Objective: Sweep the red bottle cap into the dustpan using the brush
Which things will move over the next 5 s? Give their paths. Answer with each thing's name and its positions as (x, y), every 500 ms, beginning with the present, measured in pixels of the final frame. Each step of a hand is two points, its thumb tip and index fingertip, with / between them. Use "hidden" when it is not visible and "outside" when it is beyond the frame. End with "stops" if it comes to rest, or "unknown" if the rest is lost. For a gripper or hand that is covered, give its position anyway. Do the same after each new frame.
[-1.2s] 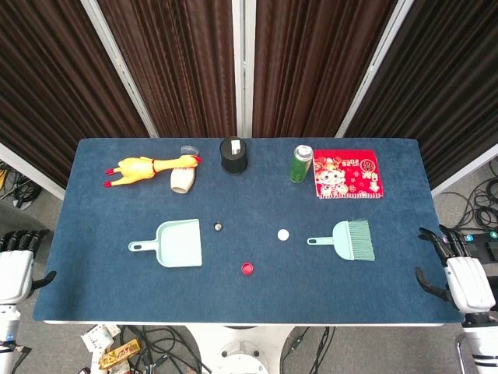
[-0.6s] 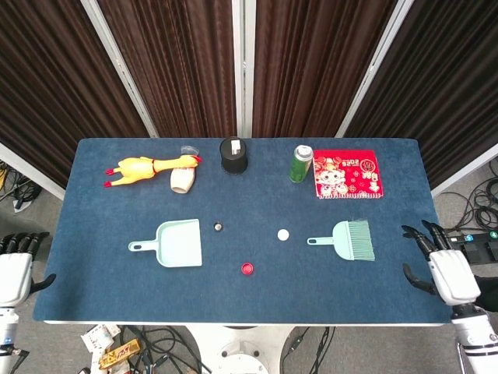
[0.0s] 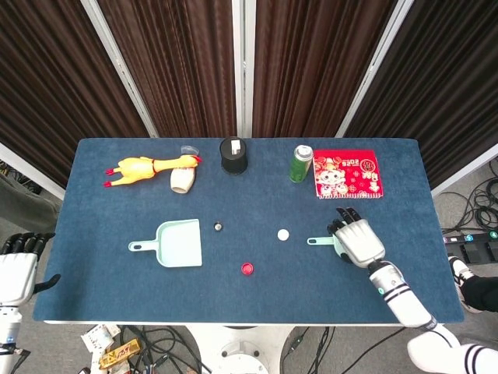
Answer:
mint green dustpan: (174, 243) (174, 243) (174, 243) (174, 243) (174, 243) (174, 243) (174, 243) (175, 243) (180, 242) (183, 235) (196, 238)
mint green hand brush: (348, 241) (348, 241) (348, 241) (348, 241) (348, 233) (353, 225) (359, 219) (357, 223) (340, 231) (311, 233) (288, 240)
left robot hand: (60, 276)/(54, 235) (60, 275)/(56, 234) (60, 276)/(56, 235) (65, 273)/(62, 232) (96, 262)/(101, 225) (124, 260)/(130, 226) (144, 261)/(150, 229) (144, 258)/(152, 231) (148, 255)/(157, 229) (153, 245)/(162, 221) (163, 244)/(177, 221)
right robot hand: (342, 256)/(328, 229) (328, 249)/(316, 228) (324, 245)/(313, 229) (324, 245)/(314, 230) (334, 236)/(325, 217) (341, 226)/(334, 207) (346, 218)/(340, 200) (343, 221)/(338, 204) (326, 232)/(319, 214) (296, 235)/(289, 219) (274, 245)/(265, 228)

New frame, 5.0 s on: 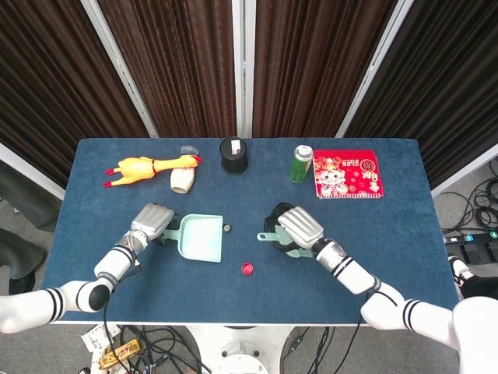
mint green dustpan: (196, 238) (212, 241) (216, 245) (211, 252) (219, 254) (233, 254) (243, 252) (247, 250) stops
mint green hand brush: (288, 240) (261, 245) (233, 246) (251, 252) (250, 257) (249, 255) (244, 251) (257, 244) (305, 234) (326, 237) (324, 239)
red bottle cap: (247, 269) (247, 269) (247, 269) (247, 269) (247, 269) hidden hidden (249, 265) (250, 256) stops
small black bottle cap: (227, 228) hidden hidden (227, 242) hidden hidden hidden hidden (243, 231) stops
left robot hand: (163, 244)/(177, 221) (179, 245)/(195, 221) (183, 249)/(199, 226) (178, 256)/(195, 232) (185, 258)/(202, 235) (201, 258)/(216, 234) (211, 256)/(226, 231) (215, 255)/(230, 228) (212, 245)/(225, 216) (181, 230)/(191, 198) (132, 229)/(135, 196)
right robot hand: (274, 245)/(265, 228) (249, 251)/(239, 233) (219, 249)/(213, 235) (238, 255)/(233, 242) (236, 260)/(232, 247) (237, 258)/(233, 245) (233, 254)/(229, 240) (244, 247)/(239, 233) (293, 240)/(284, 222) (319, 247)/(304, 220) (328, 246)/(312, 205)

